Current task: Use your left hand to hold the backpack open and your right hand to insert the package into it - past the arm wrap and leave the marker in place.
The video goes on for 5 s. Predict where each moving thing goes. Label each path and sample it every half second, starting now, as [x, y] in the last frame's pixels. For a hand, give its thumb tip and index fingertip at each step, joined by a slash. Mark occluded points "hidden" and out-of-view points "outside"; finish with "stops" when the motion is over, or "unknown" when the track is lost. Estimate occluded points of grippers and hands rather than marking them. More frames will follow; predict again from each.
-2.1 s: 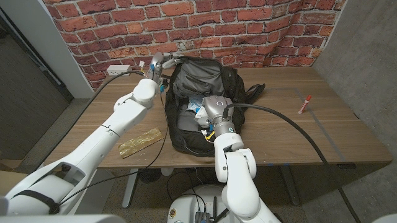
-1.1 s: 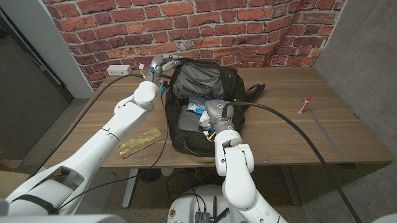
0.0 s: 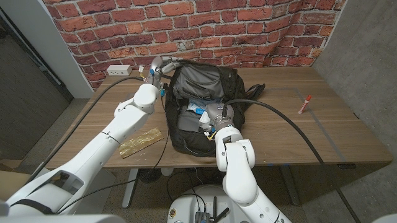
right robot hand: [200, 126]/[208, 113] [200, 125]/[208, 111] [200, 128]/[207, 108] [201, 129]/[208, 106] [202, 129]/[211, 106] [203, 129]/[213, 105] [207, 128]/[218, 105] [212, 128]/[222, 107] [220, 126]/[230, 105] [227, 122]/[238, 103] [233, 115]/[244, 98]

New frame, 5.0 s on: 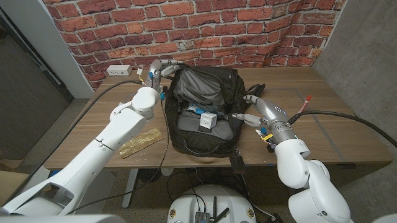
left robot hand: [181, 67]/[184, 63] [179, 68]/[183, 63] [178, 69]/[183, 64] [177, 71]/[181, 67] [176, 73]/[181, 69] [176, 77]/[181, 72] [177, 81]/[183, 78] [178, 85]/[185, 82] [180, 89]/[187, 86] stops
right robot hand: [233, 115]/[244, 98] [236, 111]/[247, 95] [240, 107]/[251, 92] [244, 104]/[255, 90] [249, 100]/[258, 88] [253, 97]/[262, 86] [257, 95]/[264, 86] [259, 93]/[265, 85] [261, 92]/[267, 85] stops

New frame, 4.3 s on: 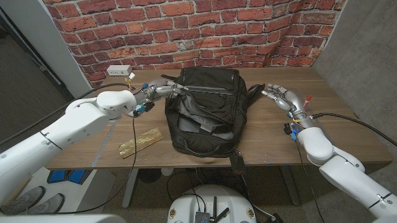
left robot hand: [181, 91]/[188, 89] [181, 90]/[187, 86] [182, 90]/[187, 84] [182, 89]/[186, 82] [181, 88]/[185, 81] [180, 87]/[184, 80] [179, 84]/[181, 77] [178, 80]/[178, 73] [177, 77]/[175, 71] [175, 75]/[173, 69] [171, 74]/[168, 68]

